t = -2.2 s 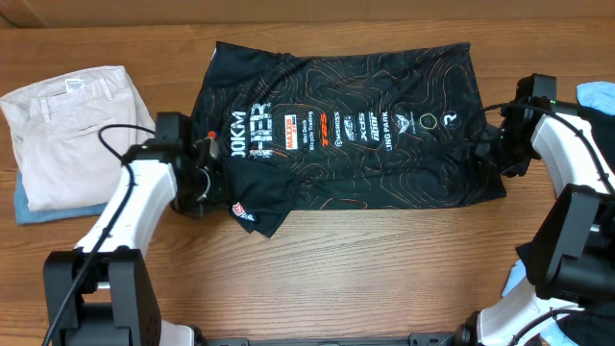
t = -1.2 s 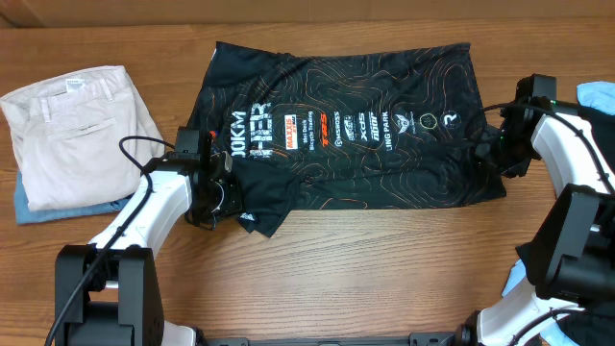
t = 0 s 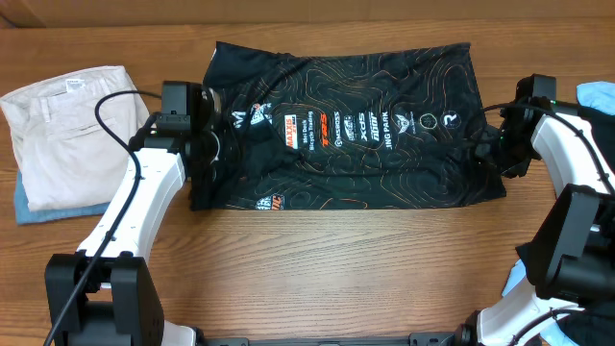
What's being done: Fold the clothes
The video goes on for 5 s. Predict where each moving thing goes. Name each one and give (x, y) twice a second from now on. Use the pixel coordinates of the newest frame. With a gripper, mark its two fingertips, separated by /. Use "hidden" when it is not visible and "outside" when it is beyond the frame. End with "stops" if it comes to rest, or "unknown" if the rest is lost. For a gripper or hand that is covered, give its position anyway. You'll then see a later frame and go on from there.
robot's left gripper: (231, 147)/(243, 141) (202, 180)/(224, 171) (197, 201)/(221, 192) (195, 200)/(208, 196) (192, 200)/(192, 200) (198, 204)/(214, 199) (203, 204)/(214, 200) (190, 202)/(190, 202) (159, 204)/(160, 204) (164, 209)/(166, 208) (175, 218)/(177, 218)
robot's right gripper: (472, 160)/(489, 168) (466, 168)/(494, 181) (467, 174)/(502, 192) (467, 175)/(502, 193) (466, 176)/(501, 193) (467, 173)/(502, 191) (472, 191)/(485, 197) (476, 192)/(484, 196) (476, 192)/(484, 196) (474, 198)/(483, 202) (474, 203)/(482, 207)

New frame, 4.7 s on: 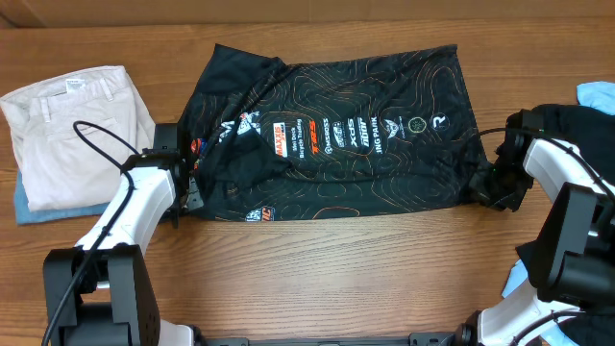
black printed jersey: (332, 137) (331, 140) (330, 142) (330, 142) (330, 142) (330, 142) (333, 145) (343, 157) (344, 157) (339, 165) (335, 171)
robot's left gripper: (170, 212)/(172, 212) (175, 226)/(177, 226) (164, 245)/(167, 245) (164, 240)/(166, 239) (164, 238)/(167, 237) (165, 237)/(167, 236) (166, 238)/(166, 238) (164, 247)/(164, 247) (177, 227)/(208, 211) (188, 239)/(189, 239) (170, 253)/(170, 253)
robot's right gripper: (474, 201)/(482, 205) (474, 207)/(482, 211) (481, 223)/(488, 227) (482, 184)/(498, 195) (474, 178)/(492, 190) (482, 188)/(482, 188) (490, 212)/(490, 212) (510, 234)/(510, 234) (510, 232)/(510, 232) (510, 232)/(510, 232) (508, 237)/(508, 237)

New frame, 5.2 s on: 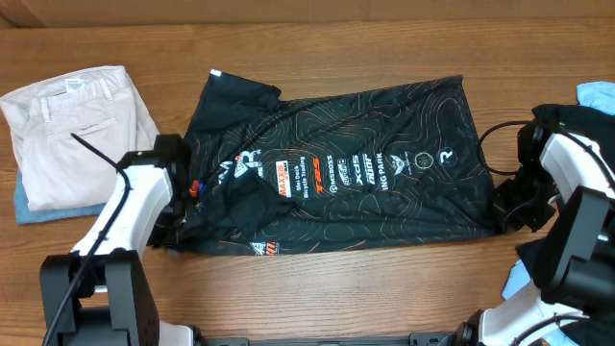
robot's left gripper: (162, 246)/(176, 239) (153, 217)/(177, 206) (173, 154)/(215, 144) (182, 96)/(219, 90) (180, 101)/(212, 94) (199, 101)/(220, 97) (212, 112)/(212, 112) (210, 97)/(210, 97) (210, 97)/(210, 97) (219, 98)/(219, 98) (216, 99)/(216, 99)
robot's right gripper: (506, 234)/(507, 235) (515, 225)/(519, 228) (491, 202)/(507, 214) (484, 197)/(500, 208) (483, 197)/(500, 208) (483, 197)/(500, 208) (490, 169)/(504, 178) (467, 99)/(492, 106) (447, 86)/(476, 92) (444, 83)/(463, 86) (457, 88)/(458, 88)

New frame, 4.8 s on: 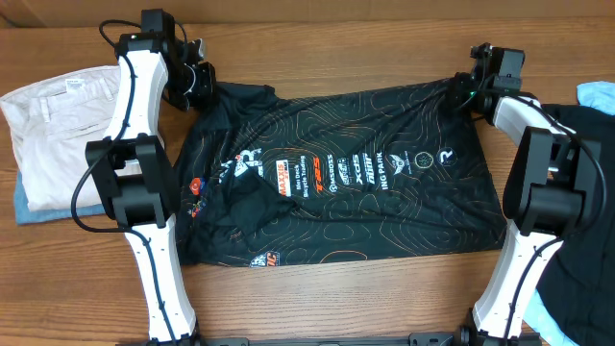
black printed jersey: (336, 178) (337, 178) (337, 184) (332, 197) (332, 204) stops
robot's left gripper: (218, 98)/(218, 98) (208, 93)/(208, 93) (200, 112)/(201, 112) (187, 129)/(188, 129) (208, 163)/(208, 163) (212, 164)/(212, 164) (212, 163)/(212, 163) (212, 163)/(212, 163) (207, 167)/(207, 167) (202, 179)/(202, 179) (203, 195)/(204, 194)
robot's right gripper: (455, 86)/(456, 87) (471, 96)/(472, 96) (490, 113)/(492, 113) (503, 157)/(507, 159) (491, 152)/(501, 156) (459, 158)/(470, 162) (441, 160)/(457, 165) (448, 159)/(449, 159) (474, 157)/(474, 157) (499, 177)/(500, 177) (499, 184)/(499, 184)

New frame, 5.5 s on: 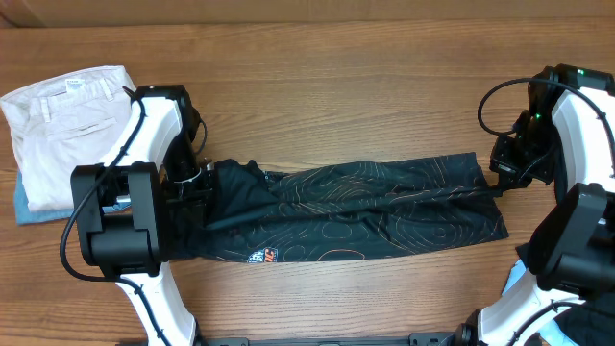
robot's left gripper: (203, 225)/(203, 225) (200, 229)/(203, 228) (198, 228)/(207, 227) (239, 200)/(251, 198) (267, 187)/(279, 184) (269, 190)/(277, 188) (272, 195)/(272, 195) (296, 201)/(296, 201) (300, 227)/(301, 227) (299, 241)/(303, 242) (304, 224)/(312, 226)

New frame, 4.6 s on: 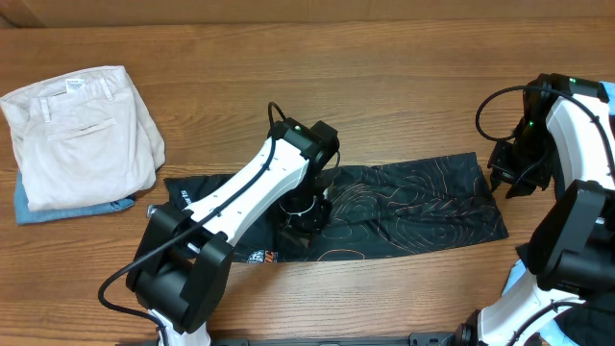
robot's left gripper: (300, 243)/(306, 244) (300, 211)/(309, 213) (268, 171)/(284, 171) (273, 178)/(283, 179) (283, 182)/(284, 182) (295, 189)/(296, 189) (297, 189)/(305, 191) (300, 184)/(316, 189) (275, 177)/(295, 177) (259, 213)/(279, 213) (258, 218)/(279, 217)
robot's right gripper: (493, 192)/(506, 197) (493, 192)/(506, 197) (493, 192)/(506, 197) (493, 192)/(506, 197) (493, 192)/(506, 197) (493, 192)/(506, 197) (493, 192)/(506, 197) (487, 188)/(513, 199) (475, 197)/(511, 209) (462, 195)/(495, 205) (462, 198)/(490, 207)

